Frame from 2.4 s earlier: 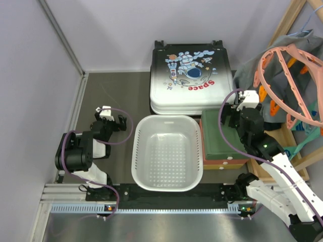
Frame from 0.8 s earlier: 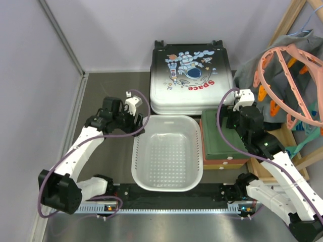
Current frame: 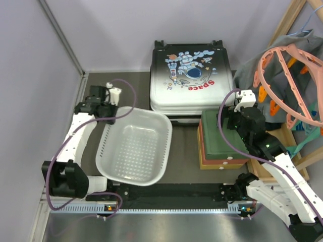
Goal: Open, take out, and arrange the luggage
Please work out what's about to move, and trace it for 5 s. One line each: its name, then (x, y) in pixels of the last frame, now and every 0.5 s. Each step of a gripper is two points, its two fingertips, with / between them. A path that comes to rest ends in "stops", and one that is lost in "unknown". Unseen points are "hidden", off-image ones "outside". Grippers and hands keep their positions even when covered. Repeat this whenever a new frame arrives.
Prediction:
white plastic basket: (134, 147) (116, 134) (106, 116) (106, 92) (104, 87) (103, 85) stops
green, orange and yellow drawer box: (225, 139) (225, 139) (225, 139) (225, 139) (225, 139) (224, 140) (211, 146) (186, 151) (161, 149) (150, 148) (150, 148)
left gripper: (108, 123)/(114, 123) (88, 116)/(93, 116) (80, 101)/(85, 101) (83, 80)/(88, 80) (82, 80)/(90, 79) (86, 83)/(94, 83) (96, 97)/(104, 97) (102, 115)/(113, 113) (104, 126)/(115, 121) (106, 132)/(117, 125) (106, 131)/(118, 125)
right gripper: (221, 125)/(231, 128) (221, 125)/(231, 128) (221, 125)/(231, 128) (222, 124)/(233, 126) (230, 119)/(239, 123) (230, 120)/(242, 125) (216, 128)/(228, 135) (191, 133)/(201, 141) (167, 131)/(174, 138) (168, 138)/(180, 147) (177, 156)/(190, 165)

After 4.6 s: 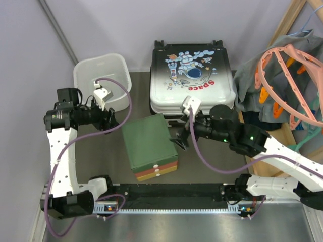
white plastic basket: (103, 85) (103, 85) (103, 85) (103, 85) (103, 85) (103, 85) (103, 85) (103, 85) (103, 85) (102, 85) (93, 84)
green, orange and yellow drawer box: (150, 148) (150, 148) (138, 142) (113, 130) (99, 129) (97, 129) (86, 128) (79, 128) (75, 129) stops
left gripper: (106, 133)/(118, 126) (105, 131)/(118, 125) (105, 133)/(118, 127) (102, 132)/(114, 124) (100, 121)/(110, 115) (115, 119)/(124, 110) (116, 109)/(125, 101) (123, 104)/(133, 93) (128, 99)/(138, 87) (130, 95)/(140, 83) (123, 98)/(132, 86)
right gripper: (172, 140)/(185, 149) (178, 159)/(191, 167) (154, 158)/(165, 168) (126, 143)/(134, 155) (115, 148)/(123, 162) (146, 143)/(155, 154) (169, 136)/(175, 150) (172, 134)/(178, 148) (178, 131)/(182, 145) (184, 127)/(188, 139) (171, 126)/(184, 136)

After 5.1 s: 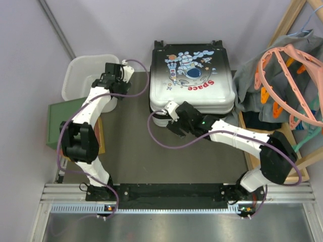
black and white astronaut suitcase: (191, 84) (191, 83) (191, 84) (191, 84) (191, 84) (190, 85) (182, 91) (175, 103) stops
left gripper: (121, 99)/(130, 86) (123, 104)/(132, 91) (122, 103)/(131, 89) (122, 104)/(131, 89) (122, 104)/(132, 90) (122, 105)/(131, 90) (121, 106)/(130, 91) (122, 108)/(130, 95) (121, 109)/(129, 96) stops
right gripper: (169, 126)/(183, 136) (177, 108)/(193, 114) (177, 111)/(195, 118) (173, 116)/(193, 123) (176, 116)/(195, 122) (174, 122)/(190, 124) (162, 129)/(178, 132) (154, 141)/(171, 146) (182, 143)/(192, 150) (210, 145)/(213, 154) (212, 144)/(216, 153)

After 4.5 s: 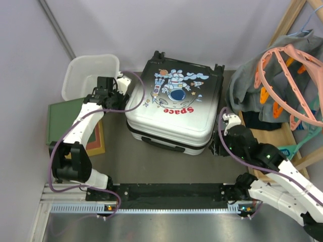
black and white astronaut suitcase: (175, 103) (175, 104) (175, 104) (174, 102) (170, 98) stops
left gripper: (121, 110)/(129, 97) (121, 111)/(129, 98) (122, 111)/(129, 98) (120, 107)/(128, 94) (118, 101)/(126, 88) stops
right gripper: (212, 145)/(215, 154) (212, 144)/(216, 153) (212, 142)/(217, 151) (211, 136)/(213, 145) (207, 132)/(210, 142) (206, 132)/(211, 142) (205, 133)/(210, 142) (207, 134)/(211, 143) (207, 134)/(211, 143) (205, 135)/(211, 143) (204, 135)/(211, 143)

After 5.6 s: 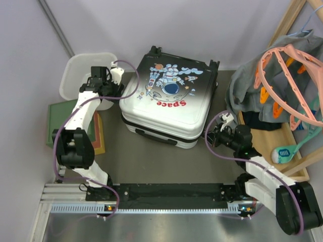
right gripper: (203, 135)/(211, 143) (205, 138)/(211, 145) (205, 138)/(210, 146) (204, 140)/(210, 147) (203, 139)/(210, 146) (204, 138)/(210, 146) (205, 137)/(211, 145) (206, 136)/(212, 143) (206, 134)/(211, 142) (203, 132)/(209, 139) (202, 132)/(208, 137)

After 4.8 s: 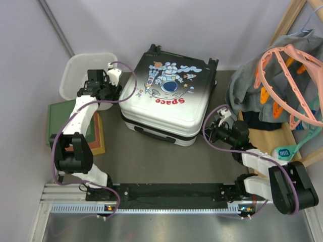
black and white astronaut suitcase: (168, 95) (168, 95) (168, 95) (168, 95) (174, 97) (190, 100) (195, 99) stops
left gripper: (114, 102)/(122, 87) (114, 102)/(122, 87) (114, 102)/(122, 88) (114, 103)/(121, 89) (120, 110)/(126, 97) (137, 125)/(146, 111) (145, 131)/(156, 118) (142, 116)/(151, 105) (146, 94)/(154, 85) (150, 71)/(157, 65) (154, 67)/(162, 60)
right gripper: (201, 132)/(207, 137) (202, 133)/(207, 138) (198, 138)/(202, 143) (188, 142)/(192, 147) (174, 138)/(178, 143) (181, 141)/(185, 145) (178, 141)/(182, 146) (173, 140)/(177, 145) stops

